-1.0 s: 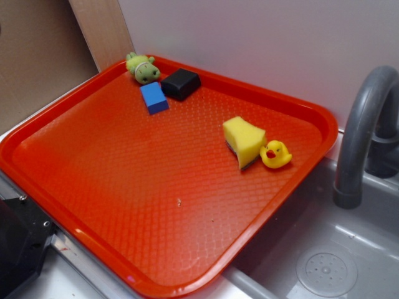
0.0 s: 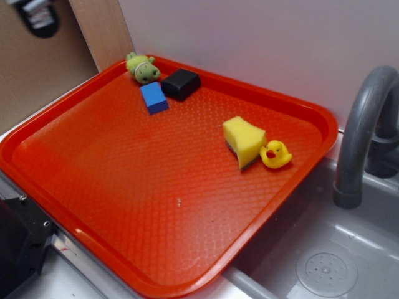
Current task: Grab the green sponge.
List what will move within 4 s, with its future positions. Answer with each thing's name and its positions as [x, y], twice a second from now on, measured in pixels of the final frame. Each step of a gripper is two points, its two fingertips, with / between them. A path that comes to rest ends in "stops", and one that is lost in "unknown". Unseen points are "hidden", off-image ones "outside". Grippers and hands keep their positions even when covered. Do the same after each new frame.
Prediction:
yellow sponge with green pad: [244, 143] [244, 143] [244, 143] [244, 143] [244, 143] [243, 142] [235, 139] [227, 136] [219, 133]
robot's right gripper: [38, 15]/[53, 32] [116, 6]/[113, 42] [189, 37]/[169, 74] [233, 76]/[204, 103] [235, 99]/[201, 124] [246, 105]/[211, 134] [258, 129]/[225, 158] [265, 145]/[240, 169] [222, 128]/[211, 146]

